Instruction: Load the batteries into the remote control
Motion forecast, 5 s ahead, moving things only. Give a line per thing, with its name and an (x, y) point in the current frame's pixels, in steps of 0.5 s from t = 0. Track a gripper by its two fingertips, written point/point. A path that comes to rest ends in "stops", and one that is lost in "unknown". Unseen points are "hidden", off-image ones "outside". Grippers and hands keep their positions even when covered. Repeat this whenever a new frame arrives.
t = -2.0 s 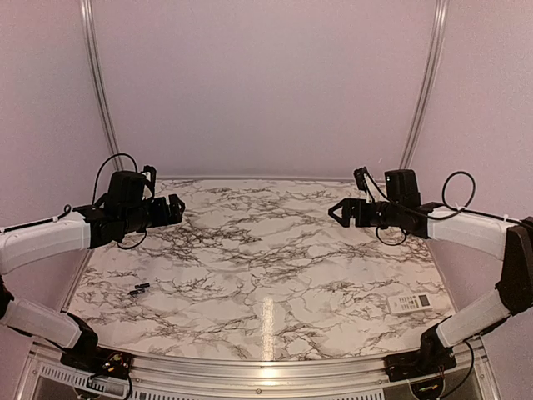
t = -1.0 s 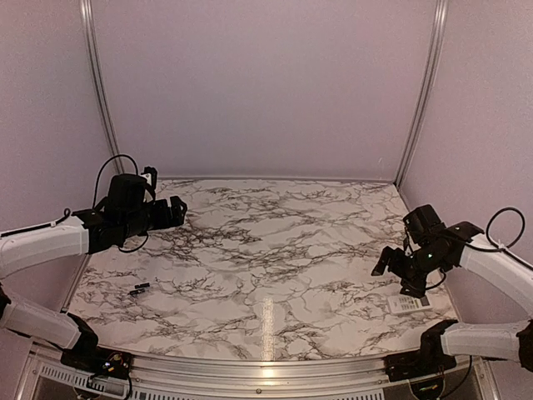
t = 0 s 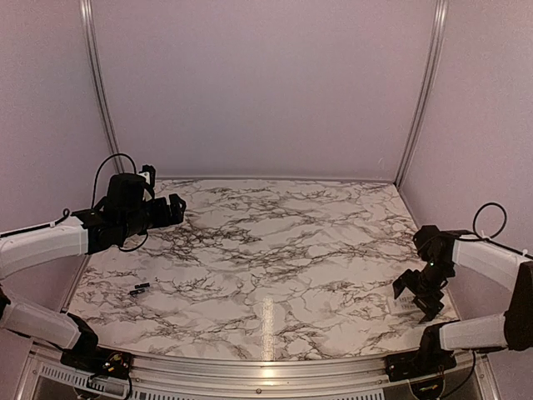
white remote control: (410, 302) (410, 302) (407, 302) (361, 270) (313, 237) (272, 218) (251, 205) (245, 204) (234, 191) (214, 184) (222, 194)
robot's left gripper: (155, 210)/(185, 204) (156, 208)/(186, 203) (158, 210)/(187, 205) (160, 211)/(189, 206) (164, 220)/(191, 216) (200, 217)/(223, 218) (230, 222)/(247, 225) (238, 222)/(242, 223) (227, 206)/(231, 207) (202, 202)/(207, 204) (202, 211)/(207, 215)
robot's right gripper: (398, 297)/(421, 320) (400, 293)/(421, 316) (401, 295)/(414, 309) (370, 272)/(385, 282) (304, 227)/(320, 236) (266, 207)/(282, 216) (242, 199)/(258, 208) (238, 200)/(253, 208) (243, 183)/(274, 187) (279, 171)/(299, 172) (277, 171)/(291, 180)

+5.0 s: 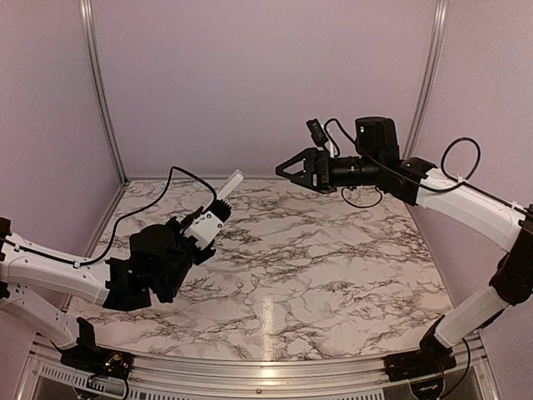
white remote control: (222, 193) (224, 204) (227, 212) (230, 220) (233, 222) (236, 221) (269, 194) (280, 198) (277, 210) (262, 229) (255, 233)
white battery cover: hidden (207, 219) (208, 223) (210, 231) (213, 231) (216, 231) (249, 202) (260, 209) (259, 225) (247, 249) (240, 254)
robot's left gripper: (202, 210)/(206, 213) (205, 216)/(209, 220) (211, 226)/(213, 230) (210, 228)/(212, 232) (214, 229)/(216, 233) (219, 224)/(224, 241) (198, 204)/(223, 232) (190, 179)/(223, 208) (214, 209)/(229, 228) (238, 235)/(244, 246) (245, 242)/(246, 245)
robot's right gripper: (277, 171)/(292, 179) (257, 192)/(269, 204) (247, 201)/(255, 211) (244, 207)/(251, 218) (243, 213)/(247, 220) (249, 215)/(250, 219) (283, 189)/(284, 193) (295, 193)/(296, 195) (287, 202)/(288, 202) (273, 221)/(273, 221) (268, 225)/(268, 225)

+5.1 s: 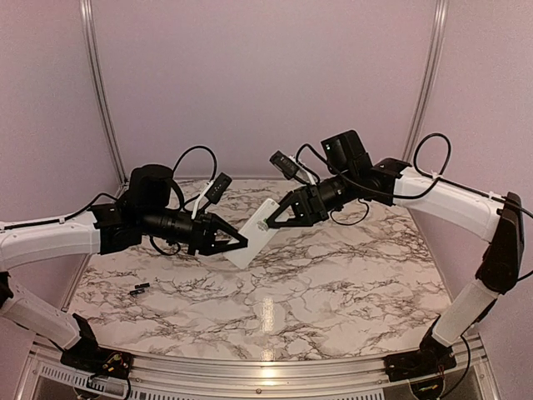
white remote control: (254, 233) (251, 214) (244, 197) (244, 198) (244, 199) (245, 198) (250, 192) (255, 185) (256, 185) (259, 186) (262, 187)
white battery cover: (239, 254) (237, 240) (234, 226) (234, 226) (235, 227) (236, 225) (240, 217) (244, 211) (246, 211) (248, 212) (251, 212)
robot's left gripper: (245, 240)/(246, 242) (241, 224)/(241, 225) (236, 208)/(236, 209) (238, 208)/(238, 208) (237, 207)/(239, 209) (235, 218)/(241, 219) (243, 221)/(248, 219) (244, 215)/(248, 210) stops
robot's right gripper: (268, 224)/(266, 222) (268, 208)/(265, 206) (255, 198)/(252, 199) (248, 195)/(246, 197) (245, 189)/(244, 190) (245, 192)/(245, 192) (250, 187)/(251, 187) (255, 179)/(256, 179) (256, 181)/(257, 181) (259, 179)/(260, 179) (262, 179)/(263, 180)

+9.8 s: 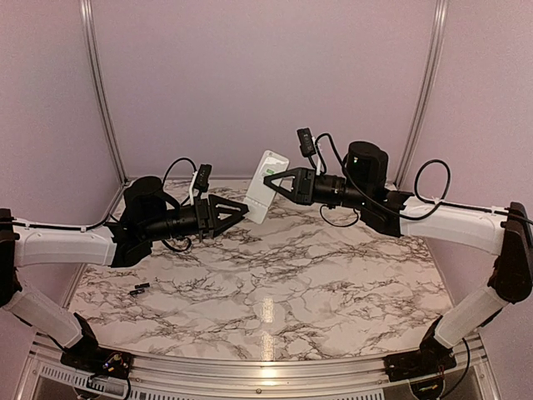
white remote control: (265, 187) (265, 186) (265, 185) (266, 183) (274, 177) (293, 170) (317, 177) (318, 188) (317, 191) (315, 200) (304, 214)
white battery cover: (254, 211) (254, 209) (254, 207) (255, 206) (255, 207) (247, 196) hidden hidden hidden (222, 264) (222, 264)
robot's left gripper: (243, 215)/(247, 209) (245, 218)/(248, 212) (248, 216)/(249, 213) (249, 211)/(249, 209) (249, 212)/(249, 211) (241, 201)/(242, 201) (202, 215)/(205, 216) (190, 243)/(192, 245) (196, 251)/(204, 258) (198, 231)/(219, 243) (170, 251)/(189, 260)
robot's right gripper: (266, 180)/(268, 180) (266, 179)/(268, 179) (266, 179)/(268, 180) (267, 178)/(268, 178) (276, 170)/(278, 171) (296, 163)/(297, 164) (318, 173)/(320, 174) (319, 183)/(321, 183) (319, 184)/(320, 185) (317, 195)/(319, 195) (306, 209)/(307, 209)

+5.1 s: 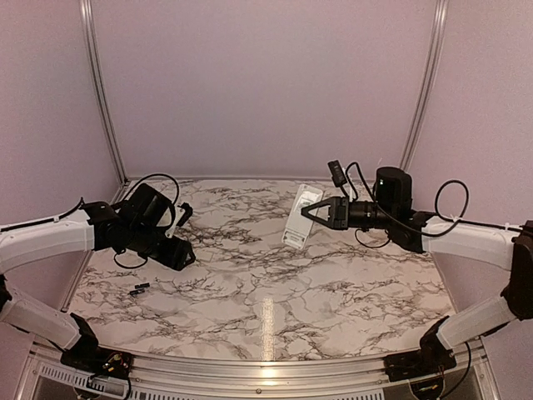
white remote control: (302, 217) (271, 237) (253, 245) (252, 250) (254, 252) (252, 252) (263, 244) (272, 244) stops
robot's left gripper: (175, 251)/(194, 259) (210, 216)/(220, 220) (232, 233)/(238, 236) (242, 240)/(244, 241) (246, 242)/(247, 242) (243, 239)/(246, 241) (179, 232)/(199, 241) (157, 237)/(175, 250) (144, 231)/(161, 249) (144, 259)/(155, 276) (141, 271)/(149, 284)
robot's right gripper: (302, 212)/(303, 212) (266, 240)/(266, 240) (252, 240)/(252, 240) (251, 245)/(250, 245) (251, 247)/(250, 247) (250, 247)/(249, 247) (263, 234)/(263, 234) (269, 239)/(270, 239) stops

